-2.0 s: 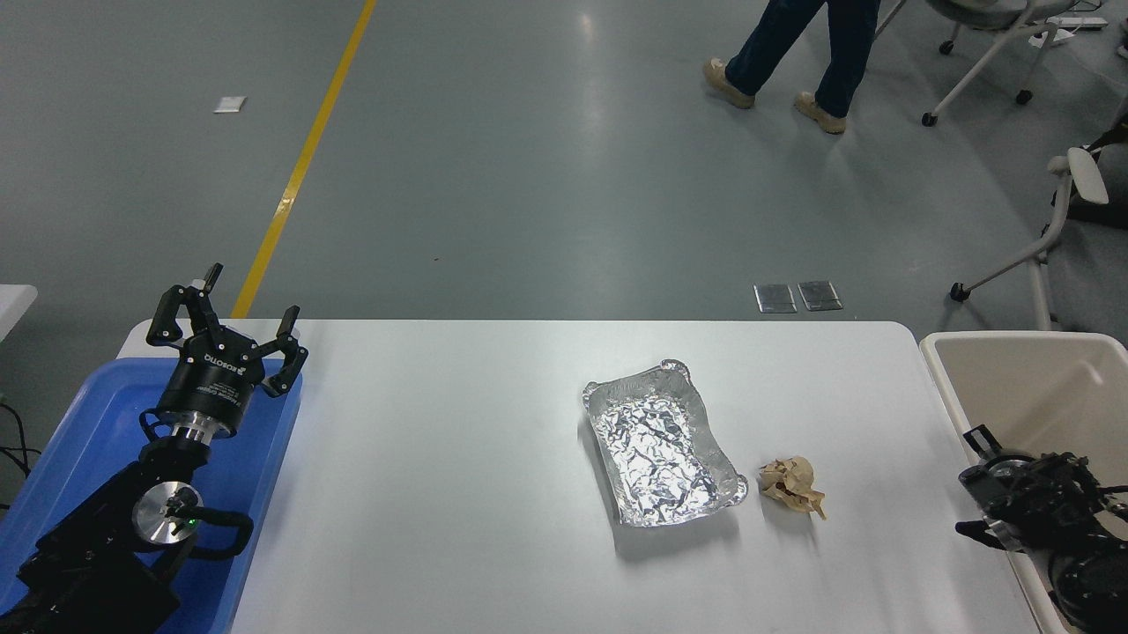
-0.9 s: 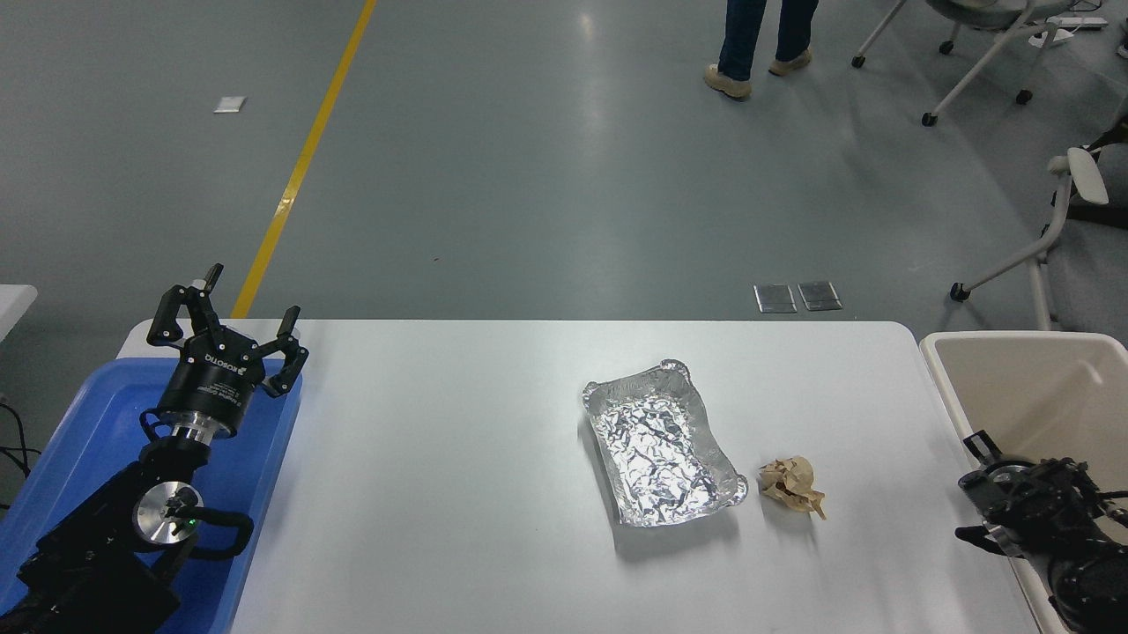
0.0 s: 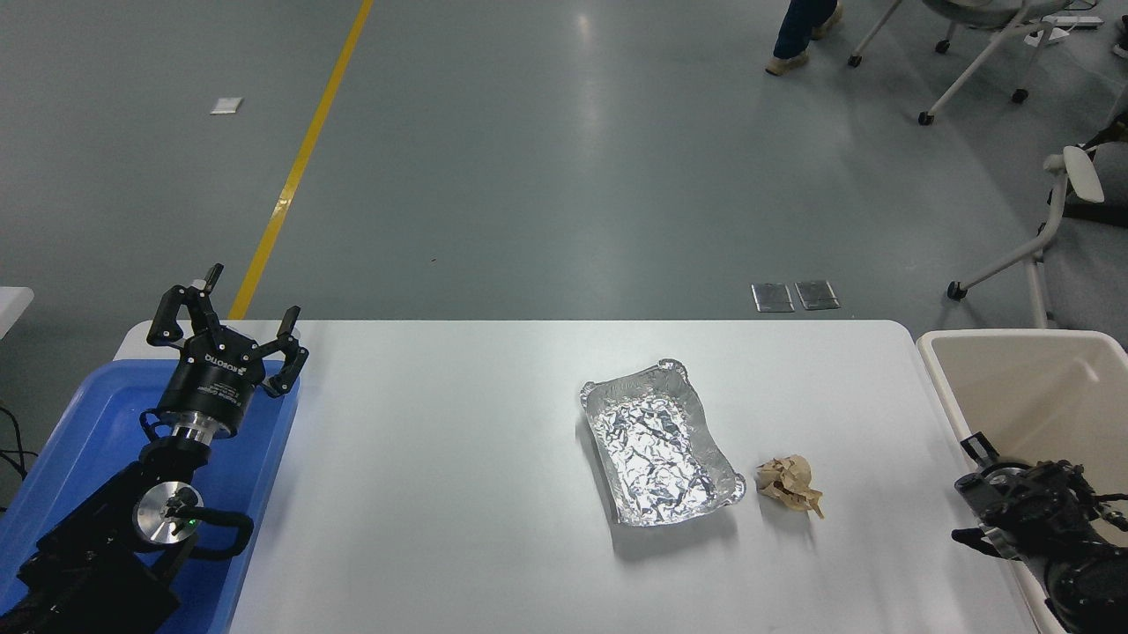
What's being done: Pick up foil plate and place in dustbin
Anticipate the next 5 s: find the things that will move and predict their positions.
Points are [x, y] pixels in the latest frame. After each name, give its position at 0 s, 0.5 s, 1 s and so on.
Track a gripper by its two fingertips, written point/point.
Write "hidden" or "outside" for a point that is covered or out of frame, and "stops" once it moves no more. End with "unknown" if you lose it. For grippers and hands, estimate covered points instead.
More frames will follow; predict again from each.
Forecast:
robot's right gripper: [1001, 476]/[1001, 476] [999, 397]/[1044, 457] [1000, 299]/[1041, 359] [902, 215]/[957, 266] [821, 220]/[895, 253] [743, 252]/[831, 255] [725, 263]/[816, 257] [717, 349]/[798, 344] [687, 388]/[758, 393] [681, 405]/[747, 419] [703, 421]/[765, 439]

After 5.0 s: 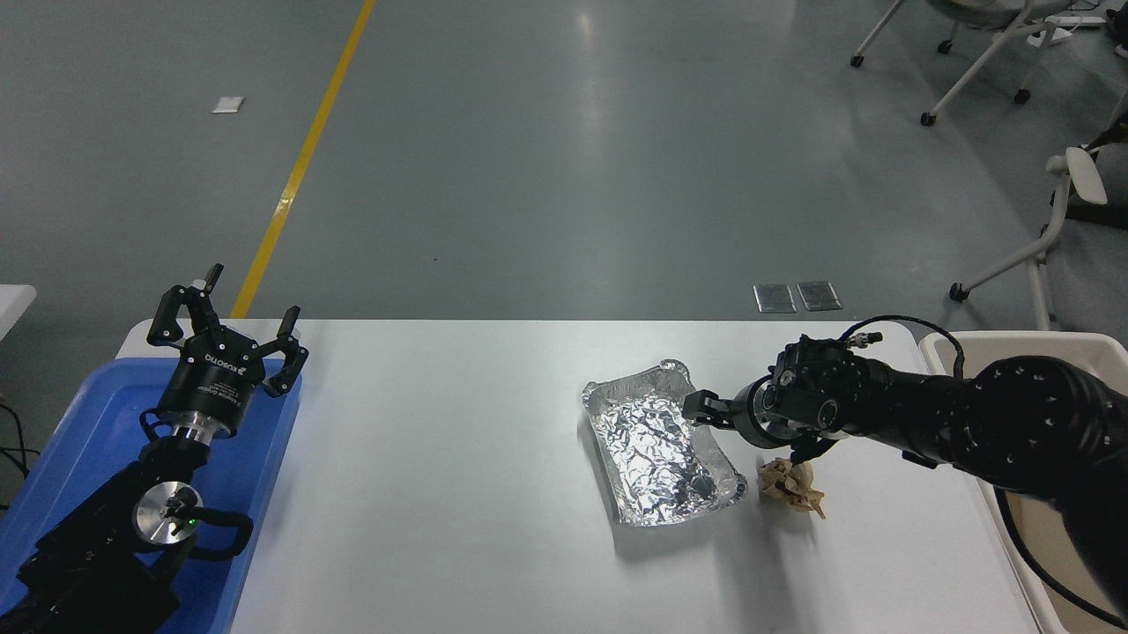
aluminium foil tray: [661, 446] [668, 442] [668, 444] [660, 436] [644, 382] [665, 286] [685, 246] [705, 235] [814, 162] [928, 202] [1029, 308]
robot's right gripper: [703, 421]/[765, 439] [718, 422]/[756, 434] [718, 428]/[718, 428] [711, 421]/[711, 421] [689, 353]/[689, 353] [716, 247]/[716, 247] [736, 207]/[736, 207] [766, 196]/[766, 196] [879, 156]/[879, 156] [988, 214]/[988, 214] [1095, 334]/[1095, 334]

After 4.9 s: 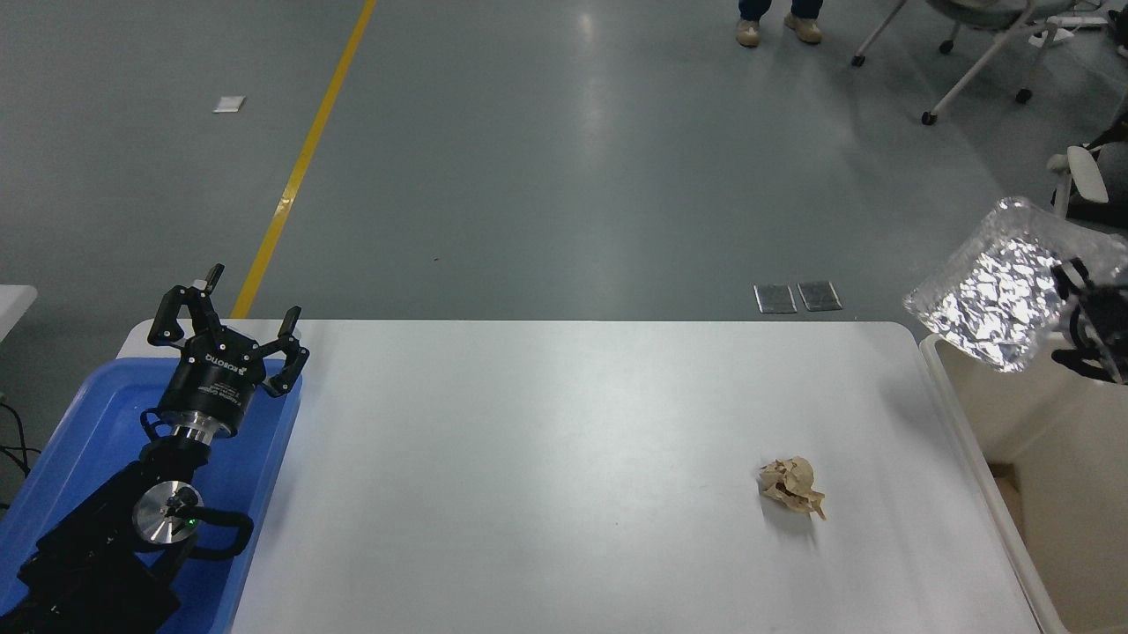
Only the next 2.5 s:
aluminium foil tray: [1012, 284] [1081, 386] [1096, 446] [1029, 518] hidden hidden
robot's right gripper: [1071, 306]/[1071, 306] outside outside outside outside [983, 190]/[1049, 241]

